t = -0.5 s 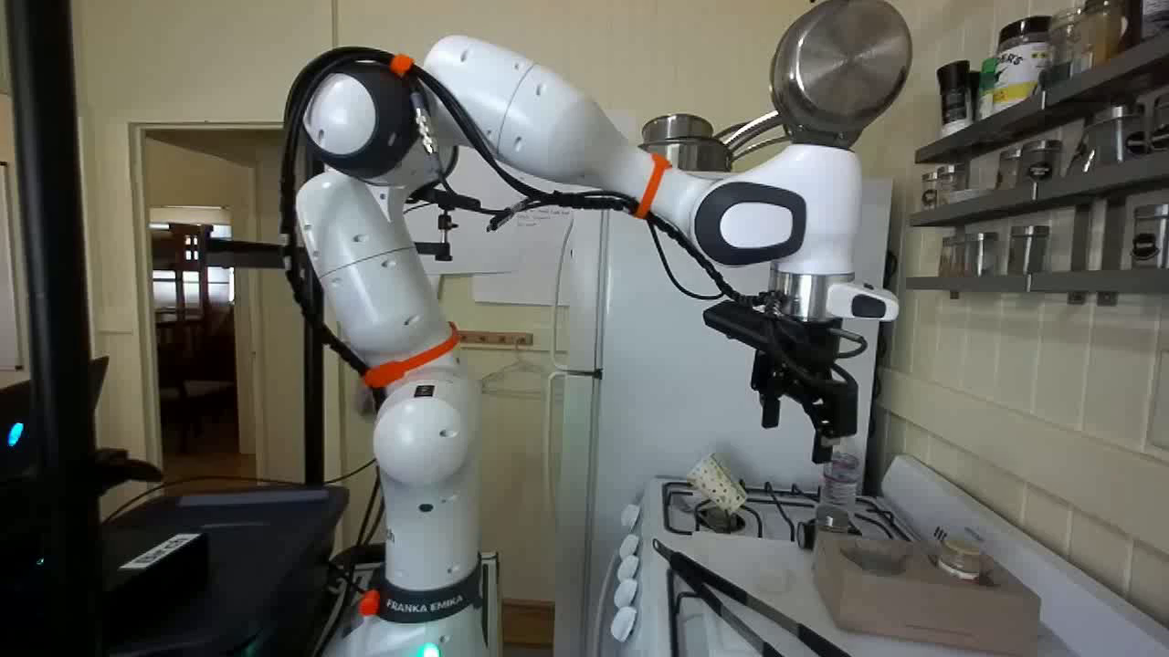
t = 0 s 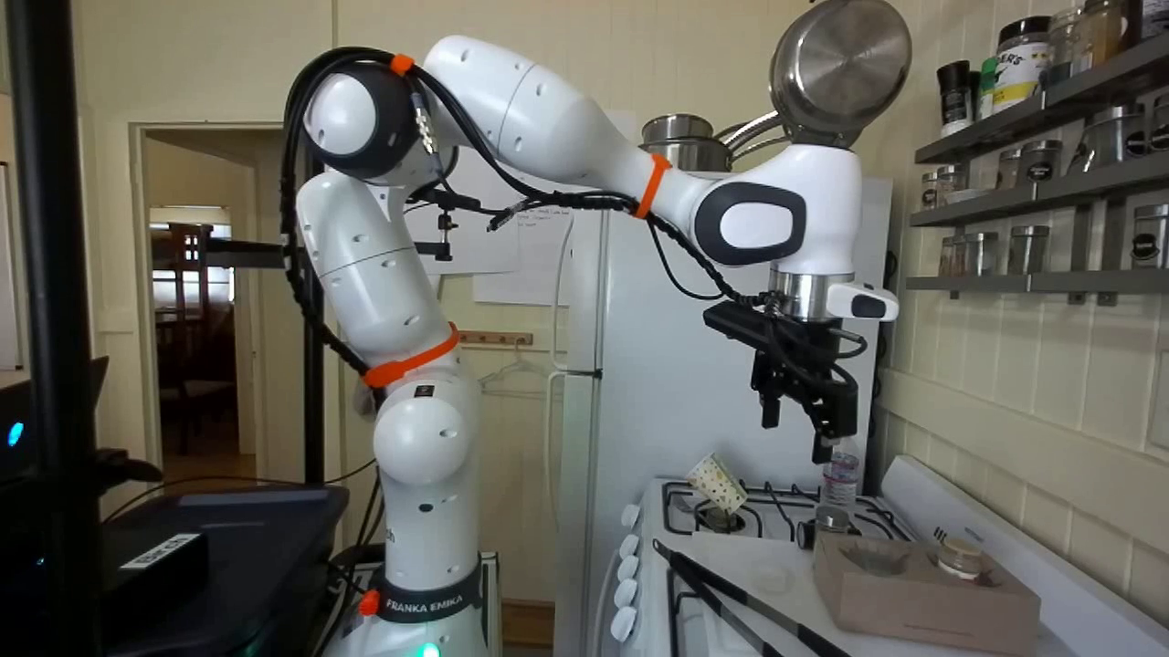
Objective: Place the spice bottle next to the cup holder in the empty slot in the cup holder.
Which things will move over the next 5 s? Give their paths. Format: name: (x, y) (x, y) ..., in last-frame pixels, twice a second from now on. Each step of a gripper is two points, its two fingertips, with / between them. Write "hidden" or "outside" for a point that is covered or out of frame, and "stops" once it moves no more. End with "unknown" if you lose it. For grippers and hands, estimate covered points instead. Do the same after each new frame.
gripper: (819, 463)/(771, 431) (819, 463)/(771, 431) (819, 463)/(771, 431) (819, 463)/(771, 431) (827, 457)/(773, 430) (822, 478)/(758, 457) (816, 488)/(749, 467) (857, 489)/(788, 487) (861, 491)/(794, 492) (862, 504)/(798, 502) (869, 529)/(805, 522)

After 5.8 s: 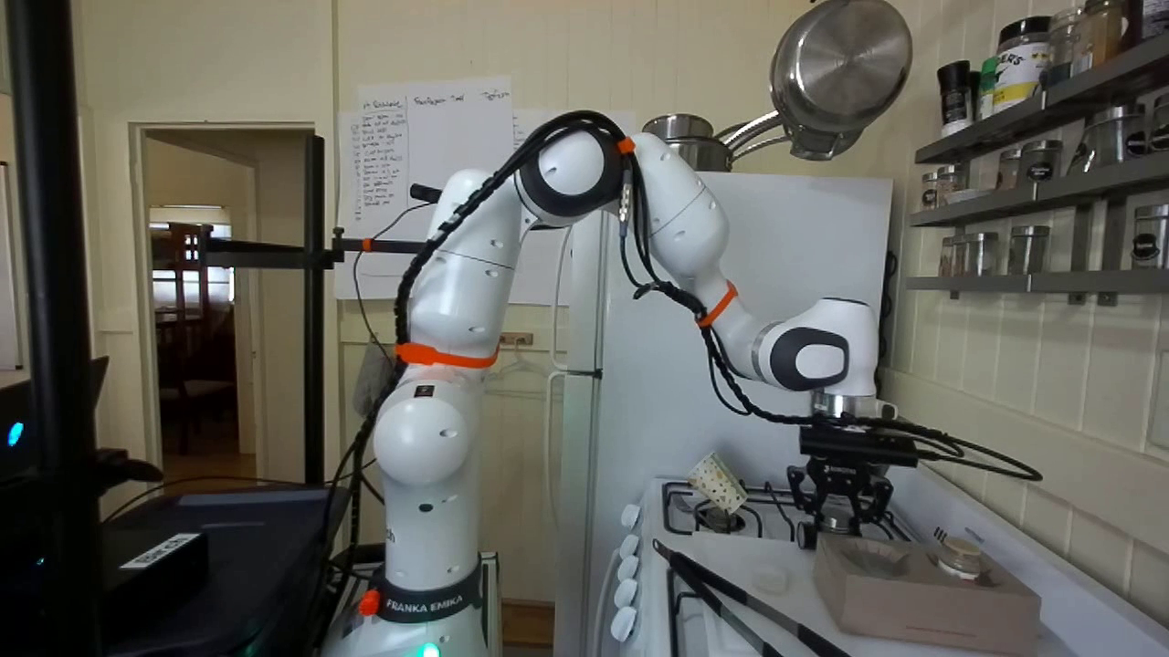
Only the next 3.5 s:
glass spice bottle with silver lid: (833, 538) (832, 503) (839, 474) (850, 493) (861, 515) (872, 531) (875, 553) (872, 568)
gripper: (852, 545)/(818, 540) (849, 510)/(816, 508) (858, 458)/(823, 459) (868, 497)/(830, 490) (884, 517)/(845, 507) (893, 541)/(854, 528) (898, 567)/(861, 551) (916, 557)/(849, 534)

